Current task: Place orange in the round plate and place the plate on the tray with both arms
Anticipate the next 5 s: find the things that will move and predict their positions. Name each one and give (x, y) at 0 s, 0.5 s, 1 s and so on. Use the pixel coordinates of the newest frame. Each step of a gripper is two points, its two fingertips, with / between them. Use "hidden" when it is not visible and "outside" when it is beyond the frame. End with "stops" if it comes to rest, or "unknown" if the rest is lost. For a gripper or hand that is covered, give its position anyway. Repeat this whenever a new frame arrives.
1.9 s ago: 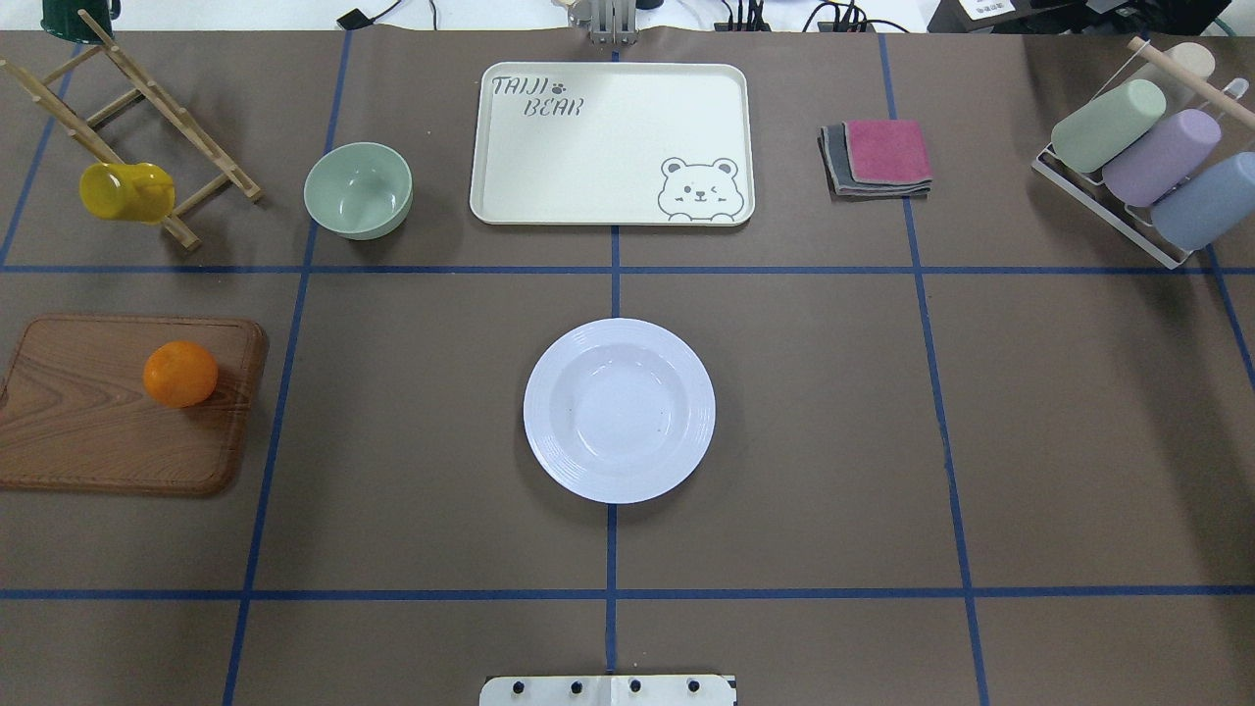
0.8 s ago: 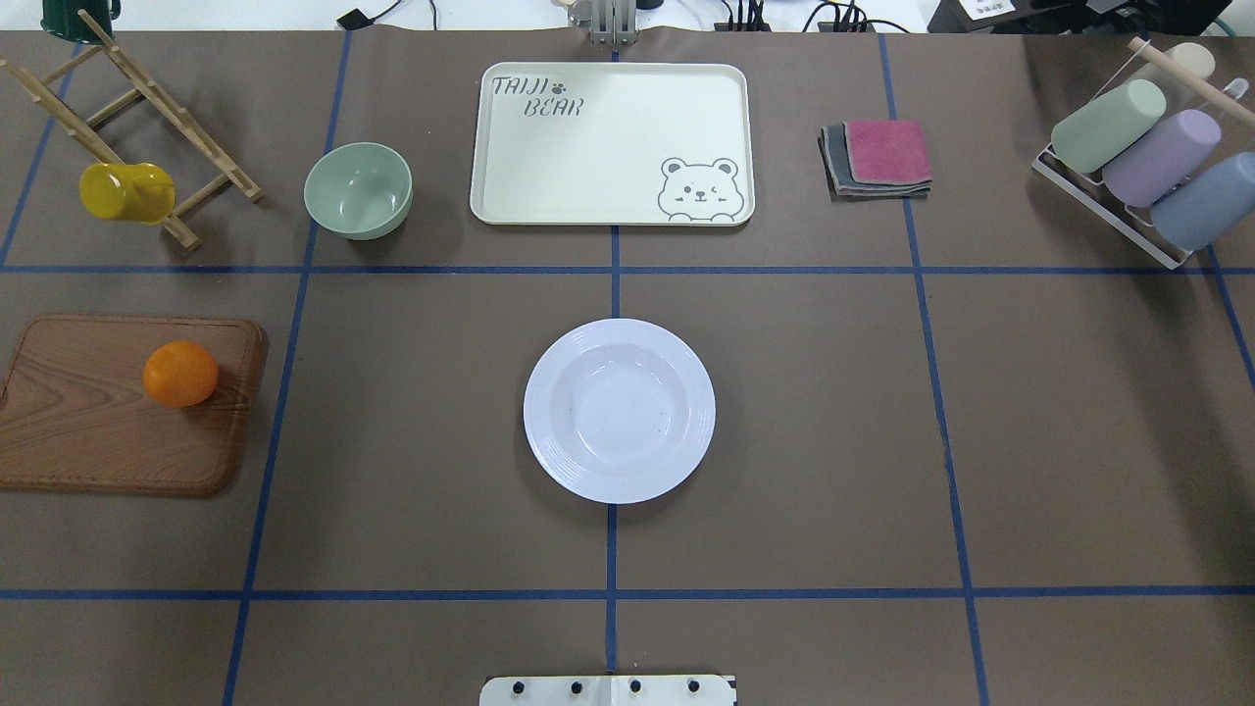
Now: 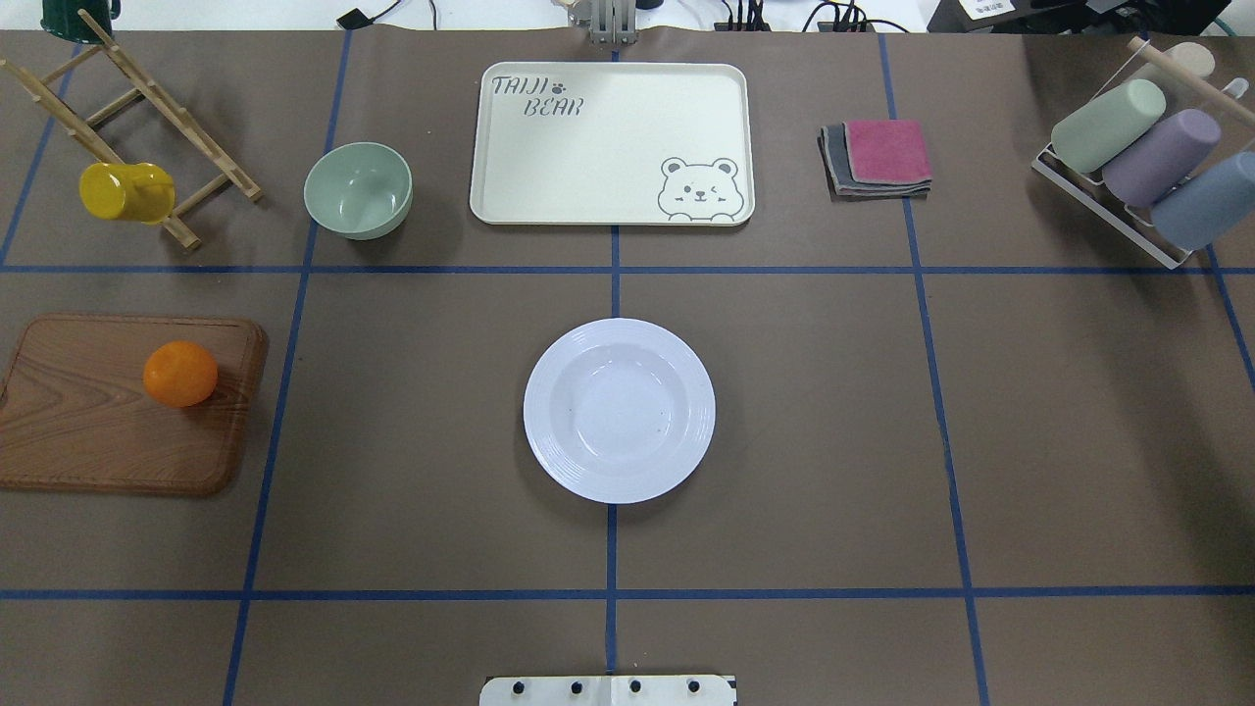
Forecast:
orange: (180, 373) (180, 373) (180, 373) (180, 373) (185, 377) (186, 379) (184, 378) (194, 376) (348, 331) (506, 348) (591, 377)
robot's left gripper: outside outside/(59, 305) (99, 351)/(173, 358) (131, 372)/(203, 381) (151, 360)/(222, 369) (152, 358)/(223, 369) (155, 360)/(222, 370) (183, 354)/(241, 364) (319, 315)/(384, 316) (491, 335)/(556, 328) (571, 377)/(632, 371)
robot's right gripper: outside outside outside outside outside outside outside outside outside (1243, 246)/outside (1223, 247)/outside

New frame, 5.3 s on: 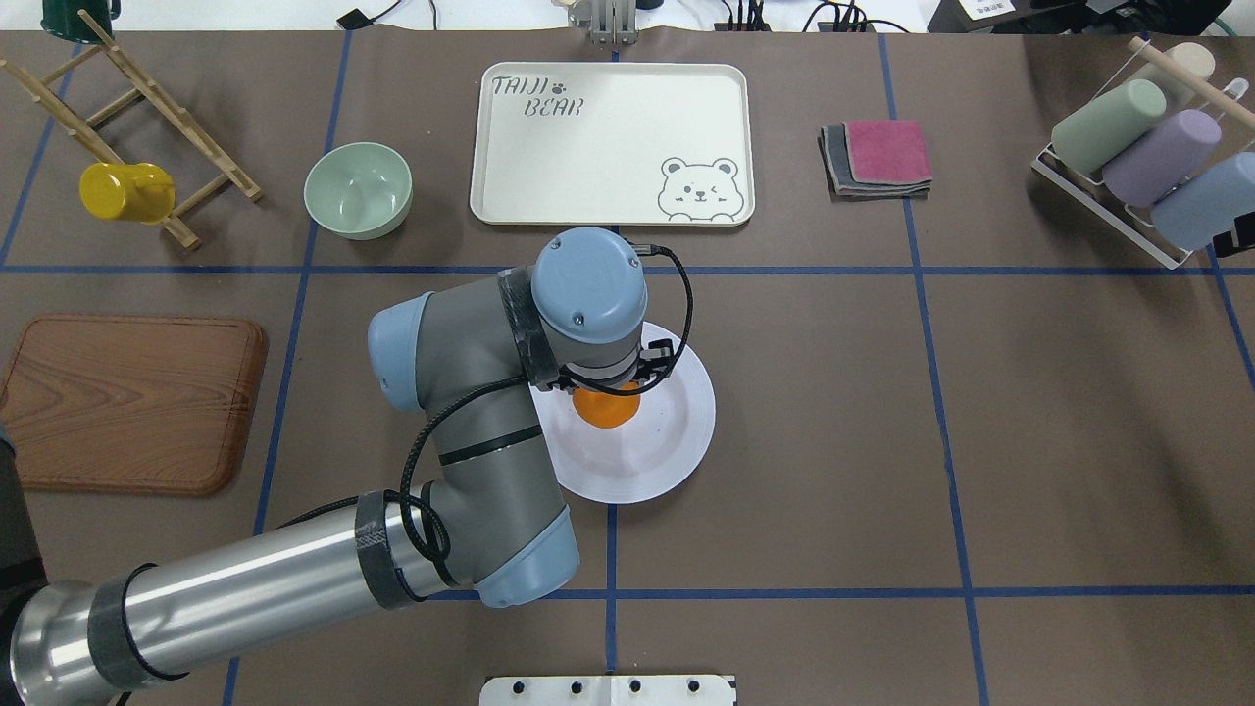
orange: (606, 396) (624, 417) (625, 420) (625, 420) (625, 420) (625, 420) (625, 420) (625, 420) (623, 417) (617, 409) (608, 388)
white round plate: (620, 410) (620, 410) (620, 410) (620, 410) (620, 410) (620, 410) (620, 410) (620, 410) (617, 407) (612, 401) (606, 387)
robot's left gripper: (581, 400)/(641, 394) (587, 407)/(649, 402) (555, 369)/(629, 365) (360, 271)/(437, 285) (22, 187)/(102, 222) outside outside outside stops
robot's right gripper: (1219, 248)/outside (1210, 249)/outside (1133, 246)/(1205, 252) (1036, 243)/(1094, 278) (905, 286)/(953, 334) (814, 380)/(851, 429) (714, 448)/(741, 489) (679, 450)/(709, 486) (672, 421)/(698, 453) (673, 423)/(688, 443) (677, 415)/(682, 423)

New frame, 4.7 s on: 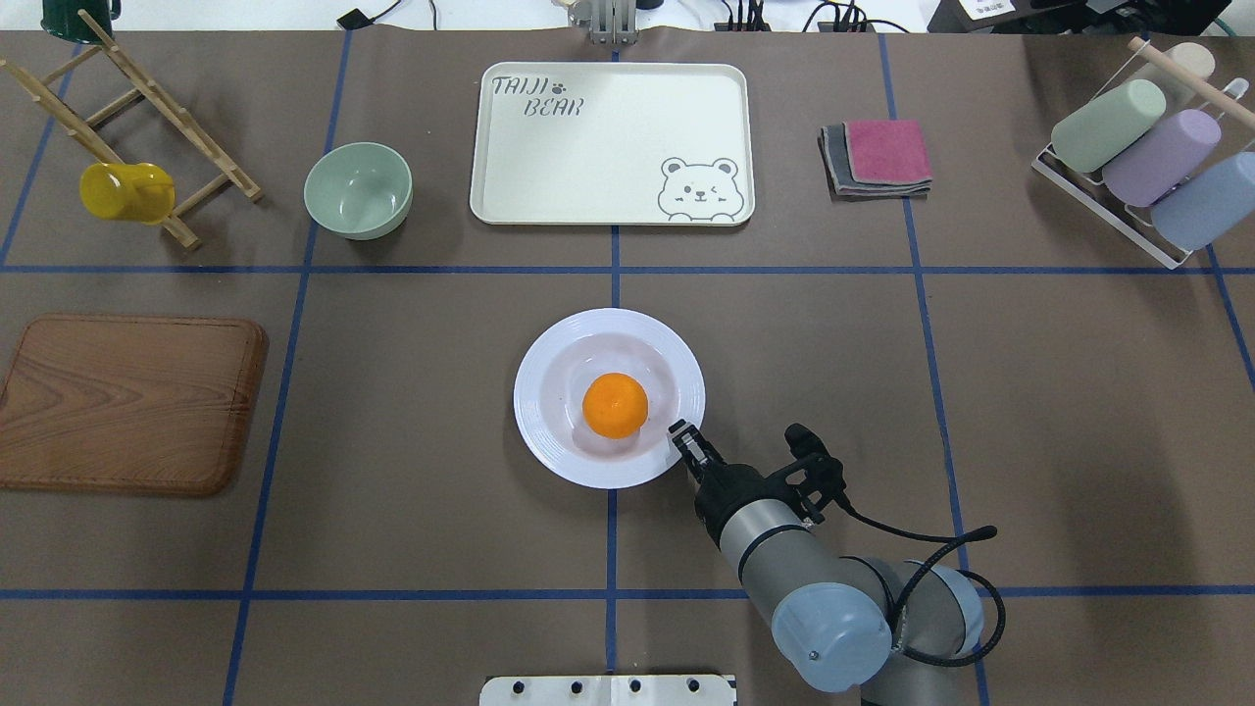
orange: (614, 404) (602, 370) (579, 304) (591, 208) (610, 107) (602, 104) (601, 112) (596, 116) stops
white round plate: (610, 398) (604, 376) (603, 331) (617, 230) (634, 124) (623, 119) (618, 135) stops
robot's right gripper: (678, 426)/(685, 434) (673, 400)/(675, 405) (679, 344)/(679, 347) (677, 235)/(677, 238) (682, 150)/(682, 153) (659, 141)/(660, 145) (655, 159)/(679, 200) (708, 163)/(770, 200) (919, 121)/(998, 127) (1185, 132)/outside outside

